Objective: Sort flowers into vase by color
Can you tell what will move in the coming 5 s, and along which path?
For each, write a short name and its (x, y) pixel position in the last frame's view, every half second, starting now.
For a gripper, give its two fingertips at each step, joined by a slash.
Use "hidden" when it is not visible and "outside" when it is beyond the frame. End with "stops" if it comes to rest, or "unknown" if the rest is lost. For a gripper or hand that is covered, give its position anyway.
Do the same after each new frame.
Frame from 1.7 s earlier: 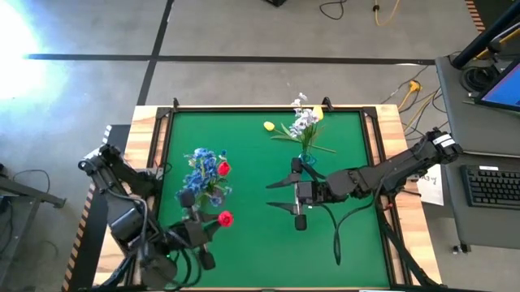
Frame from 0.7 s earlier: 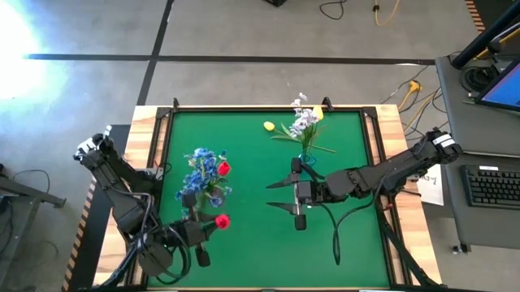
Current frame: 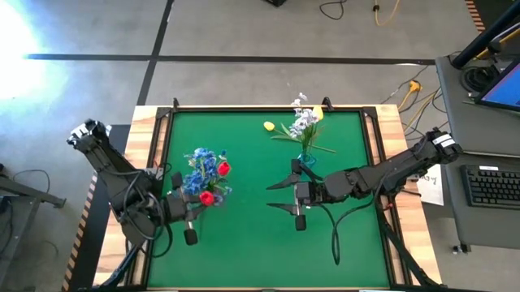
red rose: (208, 205) (203, 198) (201, 195) (188, 176) (185, 171) (189, 177) (193, 180) (194, 181) stops
robot's left gripper: (217, 199)/(217, 199) (213, 193)/(213, 193) (211, 190)/(211, 190) (198, 170)/(198, 170) (194, 165)/(194, 165) (198, 170)/(198, 170) (201, 174)/(201, 174) stops
robot's right gripper: (267, 203)/(266, 190) (267, 203)/(266, 190) (267, 204)/(266, 190) (267, 202)/(266, 189) (267, 203)/(266, 189) (264, 211)/(262, 198) (256, 200)/(256, 188) (256, 199)/(255, 187) (255, 197)/(255, 184) stops

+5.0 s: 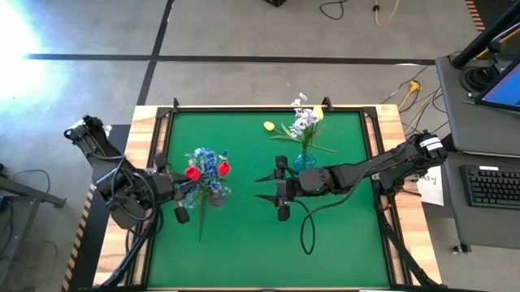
red rose: (197, 182) (197, 182) (197, 182) (197, 182) (196, 182) (196, 182) (197, 180) (198, 178) (199, 177) (209, 185) (217, 191)
robot's left gripper: (204, 176)/(204, 176) (204, 176)/(204, 176) (204, 176)/(204, 176) (204, 176)/(204, 176) (204, 176)/(204, 176) (204, 174)/(204, 174) (204, 174)/(204, 174) (203, 165)/(203, 165) (210, 169)/(210, 169) (223, 177)/(223, 177) (226, 180)/(226, 180)
robot's right gripper: (255, 195)/(254, 182) (255, 194)/(254, 182) (255, 195)/(254, 182) (255, 195)/(254, 182) (255, 195)/(254, 182) (254, 194)/(254, 182) (253, 193)/(253, 180) (250, 185)/(251, 172) (250, 186)/(250, 172) (239, 191)/(239, 177) (225, 195)/(225, 181)

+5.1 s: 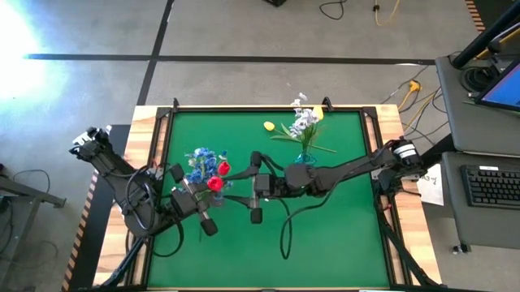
red rose: (217, 191) (217, 191) (218, 189) (235, 190) (252, 196) (257, 195) (245, 198) (239, 197) (236, 198) (234, 198) (232, 199)
robot's left gripper: (226, 180)/(226, 180) (226, 180)/(226, 180) (227, 179)/(228, 179) (217, 177)/(224, 189) (212, 231)/(211, 247) (214, 228)/(217, 242) (216, 213)/(221, 225) (207, 209)/(216, 223) (202, 211)/(211, 226) (195, 219)/(202, 234) (191, 206)/(199, 218)
robot's right gripper: (224, 195)/(224, 180) (222, 188)/(222, 175) (222, 185)/(222, 185) (229, 188)/(229, 188) (248, 198)/(248, 198) (251, 195)/(251, 195) (240, 198)/(240, 198) (232, 196)/(232, 196) stops

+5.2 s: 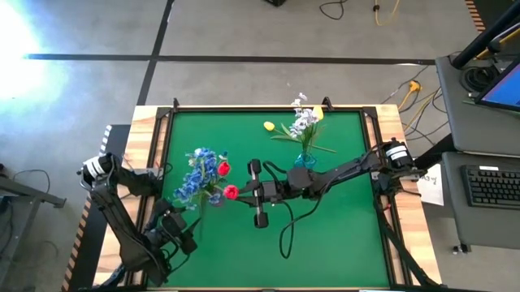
red rose: (232, 199) (232, 200) (232, 200) (232, 199) (231, 198) (222, 197) (218, 191) (217, 187) (215, 188) (213, 191) (212, 191)
robot's left gripper: (192, 206)/(200, 217) (191, 200)/(202, 212) (199, 196)/(212, 211) (201, 193)/(215, 205) (204, 188)/(219, 200) stops
robot's right gripper: (228, 197)/(228, 197) (228, 199)/(228, 199) (227, 198)/(227, 198) (227, 197)/(227, 197) (227, 192)/(227, 192) (216, 193)/(216, 193) (213, 187)/(213, 187) (213, 183)/(213, 183) (212, 184)/(212, 184) (212, 187)/(212, 187) (213, 182)/(213, 182)

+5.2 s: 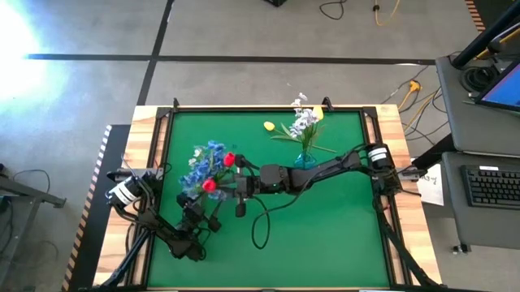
robot's left gripper: (208, 189)/(221, 200) (208, 190)/(221, 201) (208, 190)/(221, 201) (208, 190)/(221, 201) (208, 191)/(221, 201) (208, 191)/(221, 201) (208, 191)/(221, 201) (206, 191)/(220, 201) (199, 195)/(214, 203) (193, 202)/(208, 211) (195, 215)/(208, 226)
robot's right gripper: (213, 187)/(213, 187) (214, 188)/(214, 188) (214, 189)/(214, 186) (214, 194)/(214, 183) (211, 192)/(211, 185) (210, 186)/(210, 186) (211, 183)/(211, 182) (211, 184)/(211, 182) (214, 189)/(215, 178) (222, 190)/(222, 177) (229, 196)/(229, 182)

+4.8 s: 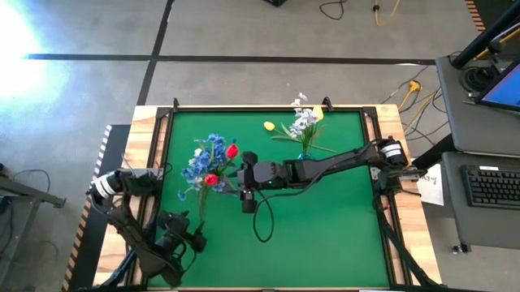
robot's left gripper: (189, 211)/(204, 220) (197, 210)/(210, 220) (193, 208)/(207, 216) (195, 210)/(203, 214) (196, 213)/(196, 213) (188, 213)/(188, 213) (179, 224)/(183, 226) (179, 222)/(190, 228) (181, 215)/(192, 220) (181, 211)/(192, 215) (186, 211)/(196, 216)
robot's right gripper: (226, 191)/(227, 178) (232, 205)/(232, 192) (236, 209)/(235, 195) (238, 212)/(238, 199) (241, 212)/(240, 198) (243, 212)/(242, 198) (244, 212)/(243, 198) (254, 210)/(253, 196) stops

